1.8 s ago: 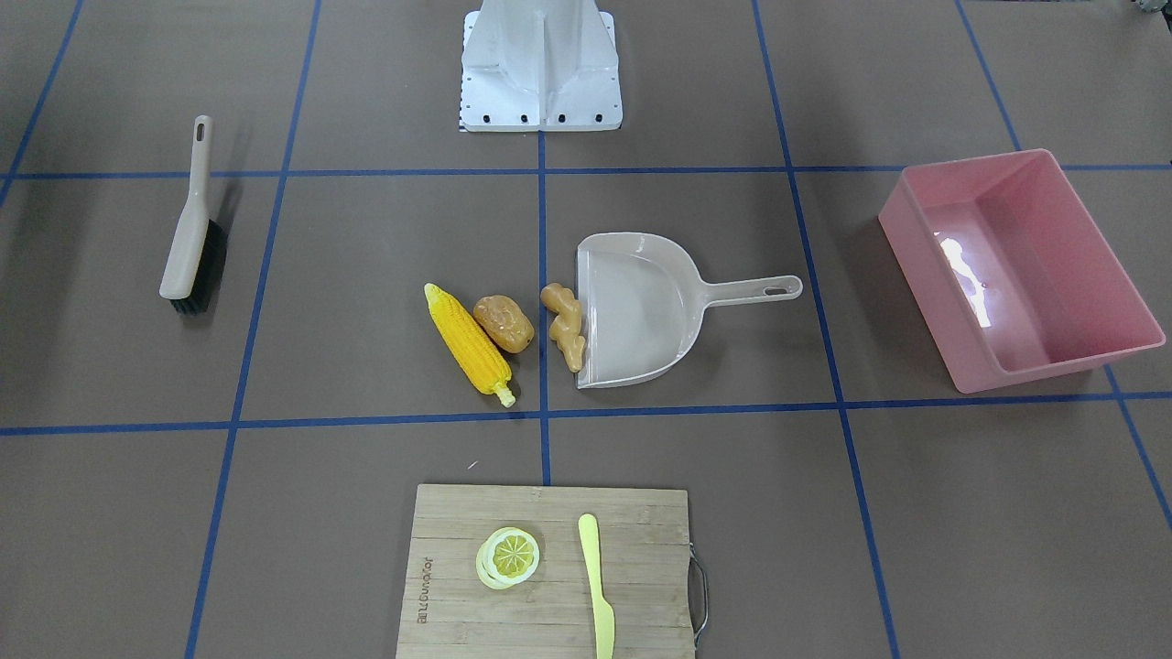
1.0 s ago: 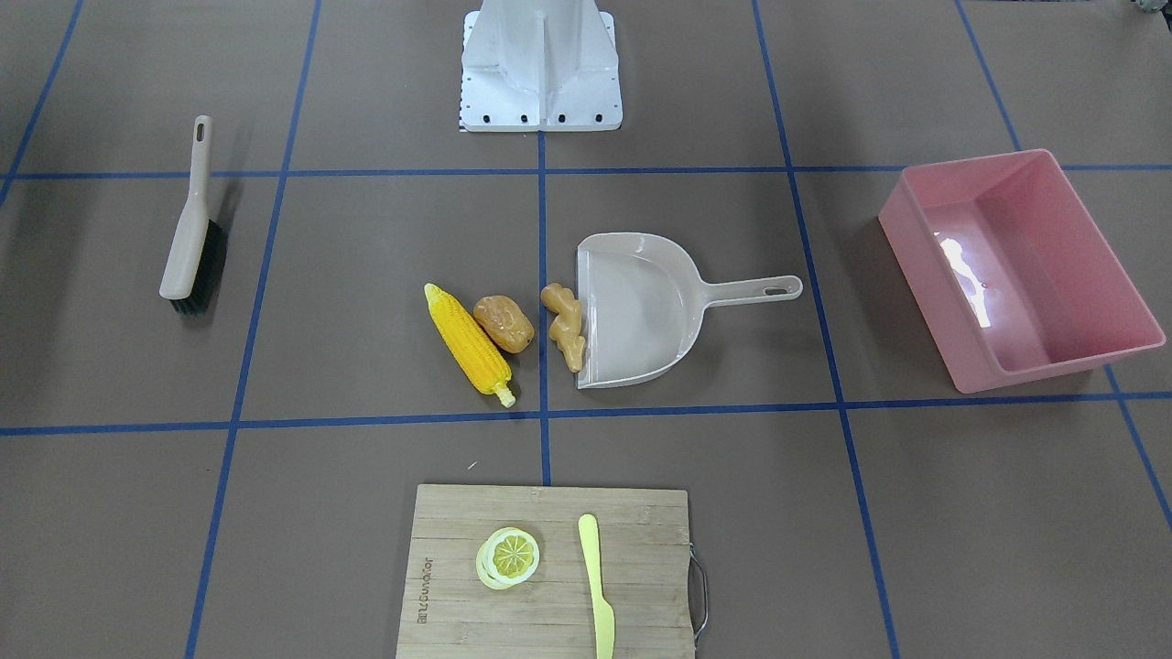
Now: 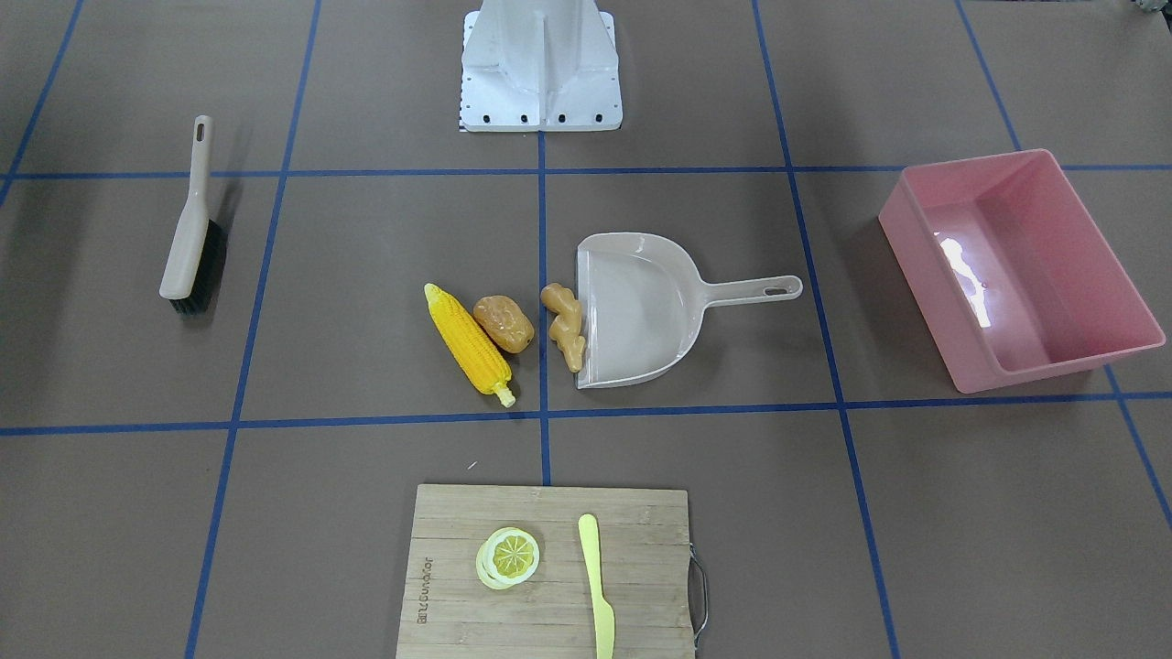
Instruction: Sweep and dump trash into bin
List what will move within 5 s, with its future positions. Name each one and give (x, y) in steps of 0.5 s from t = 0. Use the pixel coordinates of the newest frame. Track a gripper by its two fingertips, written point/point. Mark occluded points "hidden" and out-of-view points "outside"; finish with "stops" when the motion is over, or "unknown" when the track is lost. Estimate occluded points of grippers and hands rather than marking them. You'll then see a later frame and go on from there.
robot's left gripper: outside outside/(1168, 166) (1170, 211)/(1101, 189) (1049, 252)/(986, 210) (945, 262)/(895, 210) (810, 286)/(789, 231) (785, 298)/(771, 243) (779, 311)/(766, 256) (781, 322)/(767, 267) stops
robot's right gripper: outside outside outside (9, 271)/outside (78, 235)/(8, 236) (159, 212)/(92, 215) (198, 196)/(131, 200) (222, 179)/(157, 185) (224, 177)/(159, 181) (228, 181)/(164, 180) (246, 181)/(184, 177)

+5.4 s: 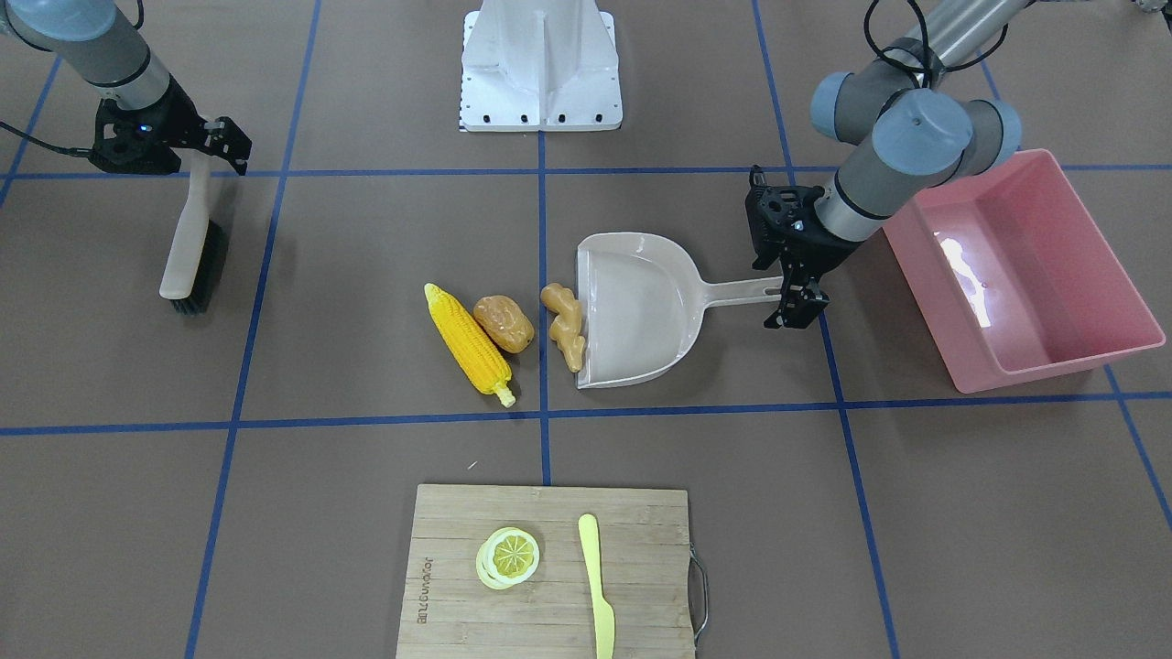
beige hand brush with black bristles: (190, 232) (190, 232) (190, 233) (188, 237) (194, 244) (249, 272) (303, 299) (348, 308) (388, 307) (428, 306) (456, 299)
yellow corn cob: (469, 342) (469, 342) (469, 342) (469, 342) (469, 342) (469, 342) (469, 342) (469, 343) (470, 343) (471, 344) (493, 339)
robot's right gripper: (241, 173)/(180, 170) (235, 175)/(178, 173) (232, 178)/(181, 177) (222, 181)/(205, 182) (205, 185)/(187, 187) (255, 210)/(235, 213) (314, 239)/(294, 241) (354, 262)/(335, 263) (397, 272)/(379, 274) (432, 247)/(414, 249) (452, 237)/(435, 240)

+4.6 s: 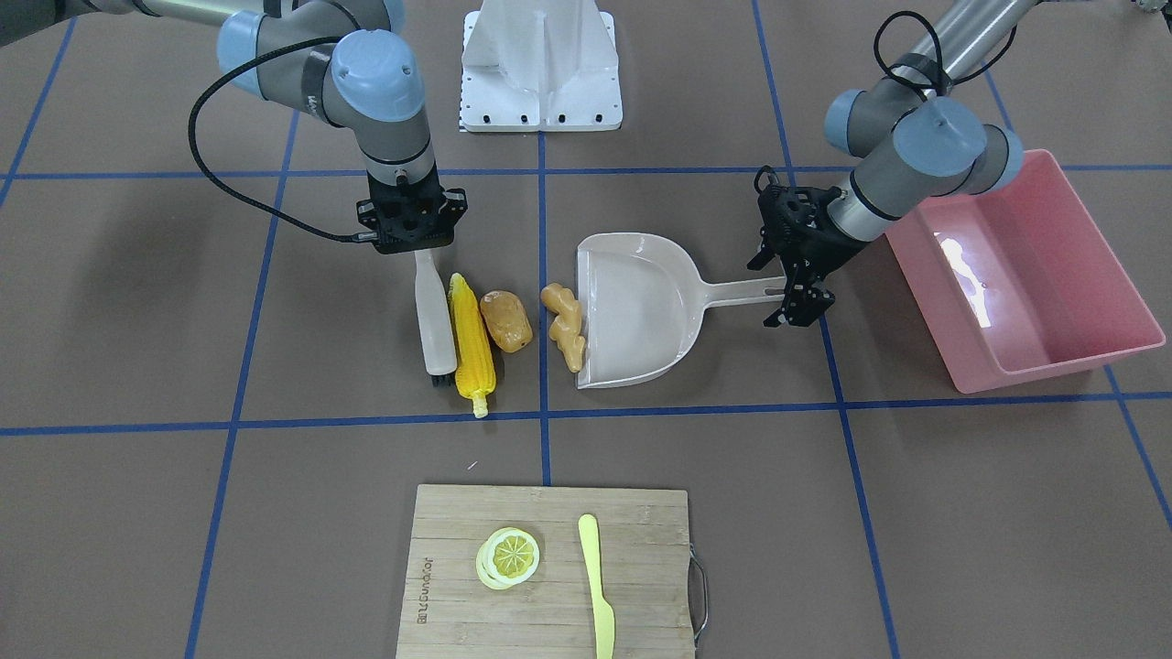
beige hand brush with black bristles: (432, 306) (459, 298) (490, 298) (522, 300) (545, 294) (568, 287) (581, 285) (582, 294) (578, 303) (558, 313) (520, 310)
yellow corn cob: (471, 344) (496, 339) (527, 335) (558, 332) (580, 329) (602, 326) (615, 324) stops
brown potato: (505, 320) (525, 311) (552, 299) (581, 286) (606, 281) (631, 276) (646, 273) (650, 275) stops
tan ginger root: (566, 324) (572, 323) (592, 321) (618, 321) (636, 323) (653, 325) (664, 326) (667, 328) stops
robot's left gripper: (766, 325)/(750, 273) (766, 325)/(750, 273) (767, 325)/(750, 273) (767, 324)/(750, 272) (765, 323)/(749, 271) (769, 324)/(752, 272) (769, 325)/(752, 273) (769, 328)/(752, 276) (786, 349)/(762, 300) (774, 342)/(752, 295) (770, 334)/(749, 285)
robot's right gripper: (434, 245)/(416, 247) (456, 237)/(439, 239) (492, 247)/(475, 250) (528, 249)/(511, 251) (563, 244)/(546, 246) (589, 234)/(573, 236) (601, 233)/(585, 235) (611, 233)/(595, 236) (593, 255)/(576, 257) (581, 261)/(565, 263) (553, 256)/(537, 258)

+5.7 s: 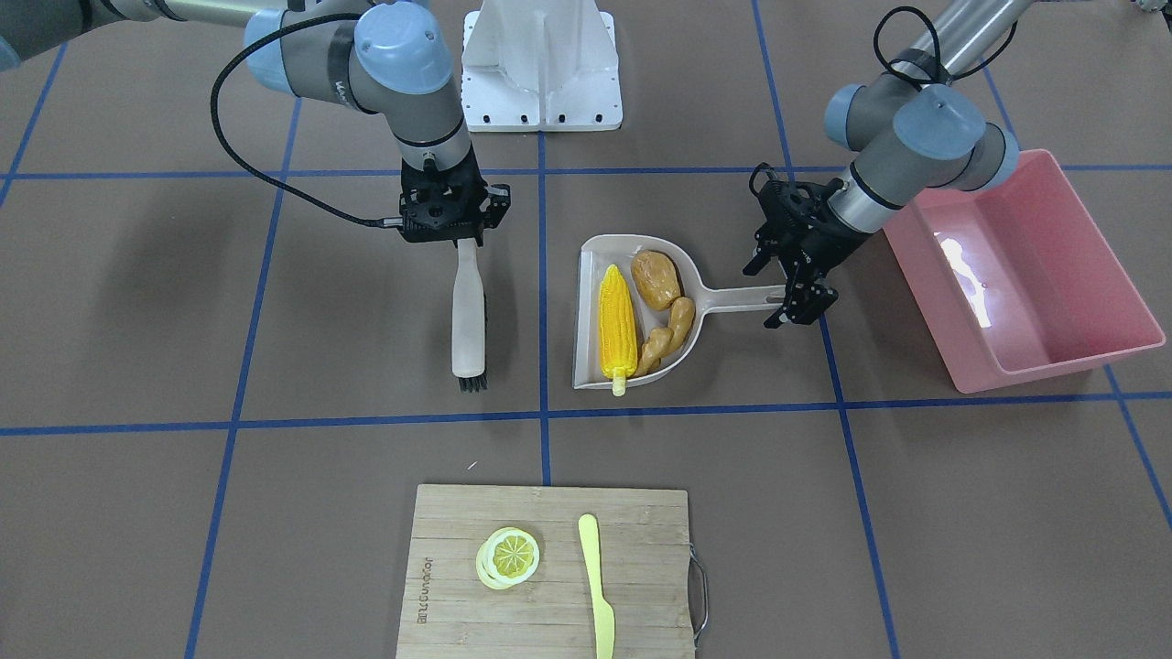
beige hand brush with black bristles: (469, 308) (420, 295) (371, 283) (322, 271) (275, 261) (228, 251) (179, 246) (130, 243) (80, 239) (72, 229) (79, 215)
beige dustpan: (650, 309) (649, 311) (649, 312) (648, 313) (675, 288) (702, 263) (794, 233) (908, 201) (1022, 170) (1065, 161) (1079, 161)
yellow corn cob: (617, 328) (619, 329) (621, 330) (622, 331) (650, 307) (679, 283) (776, 256) (895, 230) (1014, 203) (1031, 224) (1007, 263)
brown potato: (656, 278) (651, 279) (647, 279) (643, 280) (668, 255) (695, 228) (780, 200) (884, 171) (988, 142) (1004, 152) (983, 177)
tan ginger root: (668, 335) (668, 336) (668, 337) (668, 339) (698, 315) (729, 290) (821, 257) (935, 221) (1048, 186) (1061, 204) (1033, 243)
robot's left gripper: (768, 328)/(747, 278) (762, 321)/(744, 277) (750, 307)/(742, 287) (747, 302)/(740, 283) (762, 272)/(755, 253) (805, 240)/(794, 222) (935, 208)/(918, 191) (1056, 134)/(1034, 120) (1112, 91)/(1088, 80) (1142, 77)/(1117, 68) (1161, 66)/(1135, 57)
robot's right gripper: (480, 248)/(462, 250) (413, 231)/(393, 233) (383, 220)/(363, 222) (329, 201)/(309, 201) (280, 182)/(259, 181) (234, 175)/(212, 173) (165, 183)/(143, 182) (137, 187)/(115, 187) (91, 179)/(71, 180) (90, 170)/(72, 170) (102, 149)/(84, 150)

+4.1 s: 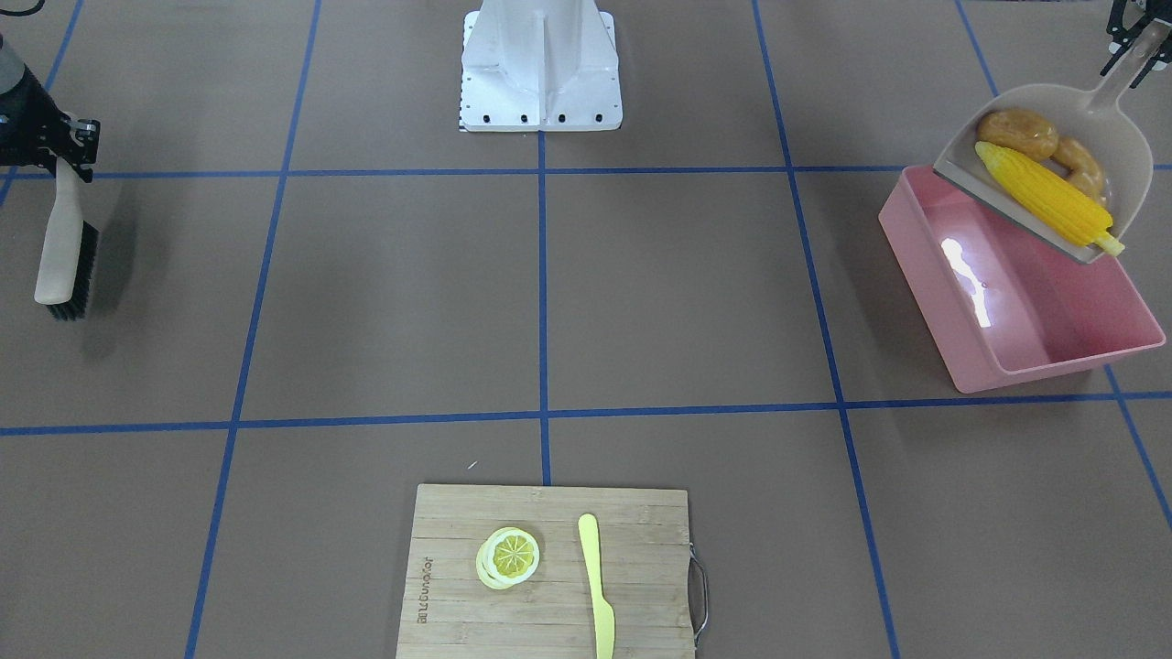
beige hand brush with black bristles: (66, 238) (74, 225) (82, 211) (89, 198) (91, 199) (91, 199) (95, 199) stops
beige dustpan: (1055, 161) (1069, 161) (1082, 161) (1096, 161) (1071, 163) (1043, 164) (945, 180) (823, 200) (701, 219) (680, 242) (669, 253)
yellow corn cob: (1048, 196) (1024, 235) (1000, 274) (977, 313) stops
brown potato: (1018, 134) (998, 159) (977, 184) (957, 210) (964, 219) (972, 228) stops
tan ginger root: (1080, 176) (1053, 215) (1025, 254) (997, 293) stops
robot's left gripper: (1120, 85)/(1096, 75) (1148, 75)/(1122, 66) (1165, 64)/(1139, 56) outside/(1149, 55) (1165, 63)/(1139, 52) (1142, 72)/(1116, 59) (1040, 118)/(1020, 100) (899, 182)/(888, 163) (801, 217)/(797, 198) (771, 248)/(768, 230) (764, 263)/(761, 245)
robot's right gripper: (88, 180)/(68, 181) (94, 163)/(76, 164) (102, 145)/(84, 146) (103, 141)/(85, 143) (106, 144)/(88, 145) (108, 147)/(90, 148) (113, 148)/(93, 149) (122, 145)/(84, 149) (133, 148)/(76, 153) (103, 167)/(35, 175) outside

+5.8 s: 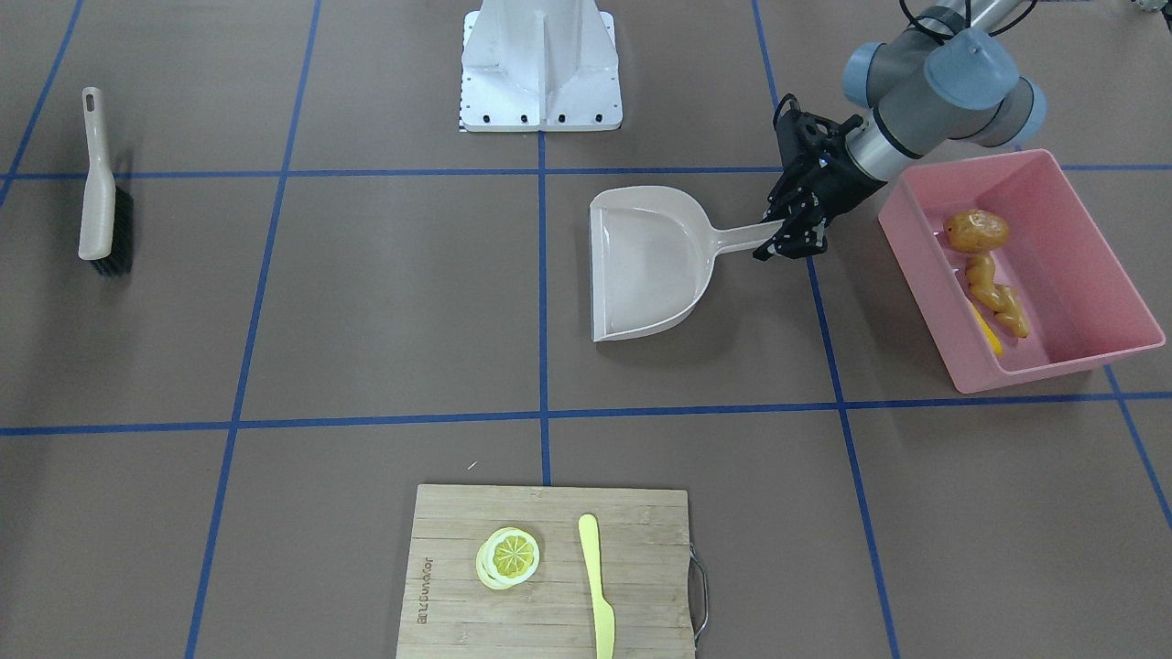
robot's left gripper: (749, 258)/(746, 240) (738, 264)/(735, 246) (735, 266)/(733, 247) (742, 275)/(736, 228) (769, 263)/(752, 209) (921, 262)/(873, 213) (1094, 230)/(1025, 199) outside/(1125, 176) outside/(1163, 181) outside outside/(1168, 194)

